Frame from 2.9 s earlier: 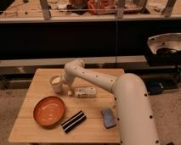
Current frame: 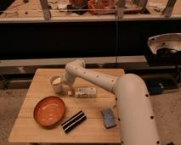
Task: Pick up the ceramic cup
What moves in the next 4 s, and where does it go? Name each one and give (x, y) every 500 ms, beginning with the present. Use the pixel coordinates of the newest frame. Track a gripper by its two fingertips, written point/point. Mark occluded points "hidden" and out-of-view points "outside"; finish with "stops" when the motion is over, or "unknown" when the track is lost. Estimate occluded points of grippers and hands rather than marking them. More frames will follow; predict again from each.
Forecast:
white ceramic cup with yellow contents: (57, 84) (57, 84) (57, 84) (56, 84) (57, 84) (56, 85) (56, 85) (55, 83) (55, 80)
robot's right gripper: (70, 91)/(54, 88) (70, 91)/(54, 88) (68, 91)/(56, 89) (63, 90)/(60, 90) (63, 90)/(62, 90) (62, 90)/(61, 90) (61, 90)/(60, 90) (63, 89)/(61, 89) (62, 85)/(60, 85)

